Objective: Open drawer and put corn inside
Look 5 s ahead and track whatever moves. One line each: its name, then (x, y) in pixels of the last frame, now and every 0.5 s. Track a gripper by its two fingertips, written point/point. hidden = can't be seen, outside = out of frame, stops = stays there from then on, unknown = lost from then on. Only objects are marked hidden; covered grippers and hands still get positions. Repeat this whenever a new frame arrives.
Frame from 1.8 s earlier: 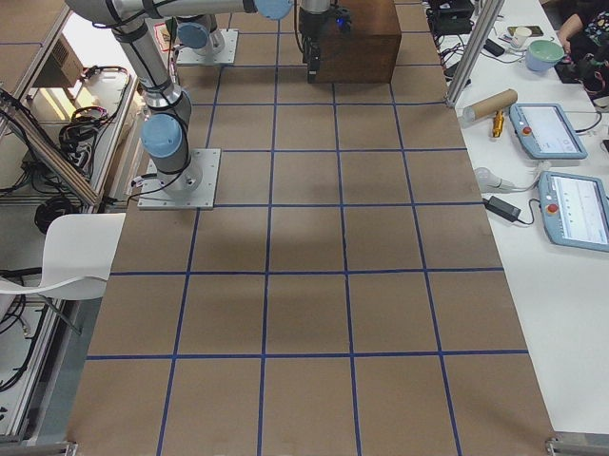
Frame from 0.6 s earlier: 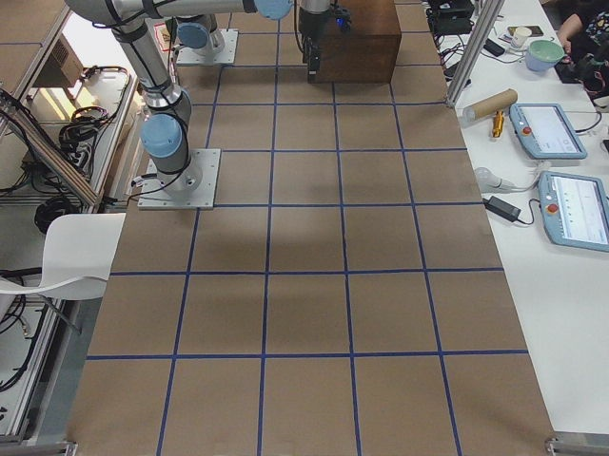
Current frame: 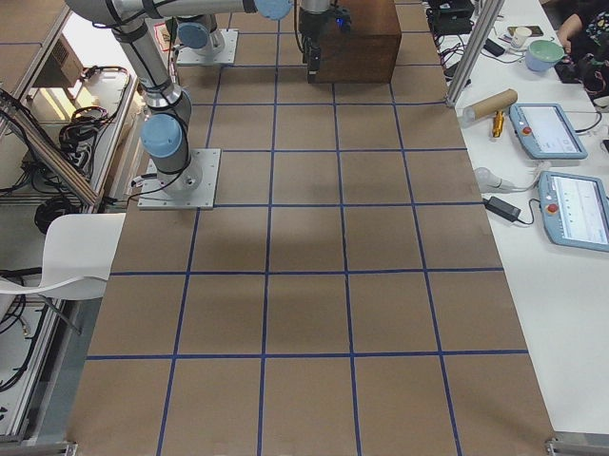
robot's left gripper: outside outside outside outside outside outside/(334, 2) (342, 4)/(343, 6) (346, 8)/(347, 10) (346, 12)/(347, 14) (346, 16)/(347, 18) (345, 17)/(346, 19)

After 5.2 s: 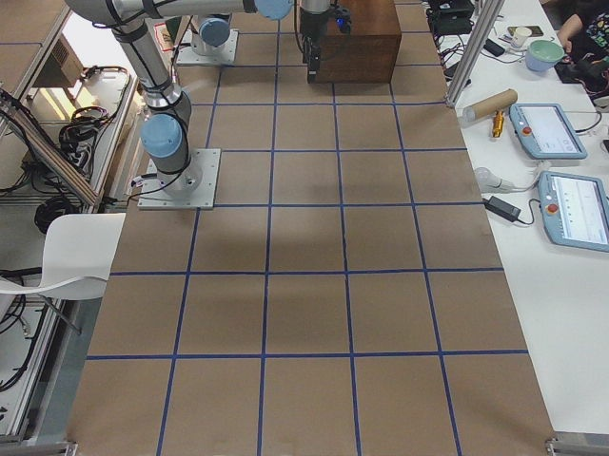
robot's left gripper: (345, 17)/(346, 19) (344, 14)/(345, 16) (341, 10)/(344, 11) (339, 7)/(342, 9) (338, 4)/(340, 6) (337, 3)/(340, 5) (336, 1)/(339, 3) outside/(338, 2) outside outside outside

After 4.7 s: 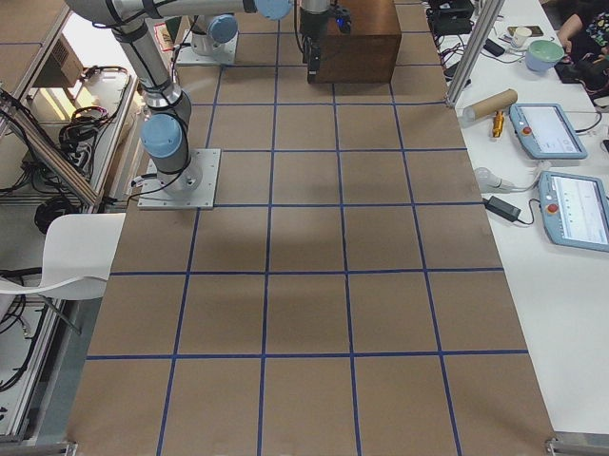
robot's left gripper: outside outside (323, 2)/(326, 10) (323, 6)/(325, 15) (324, 6)/(325, 13) (324, 8)/(325, 11) (325, 8)/(325, 11) (326, 6)/(326, 7) outside outside outside

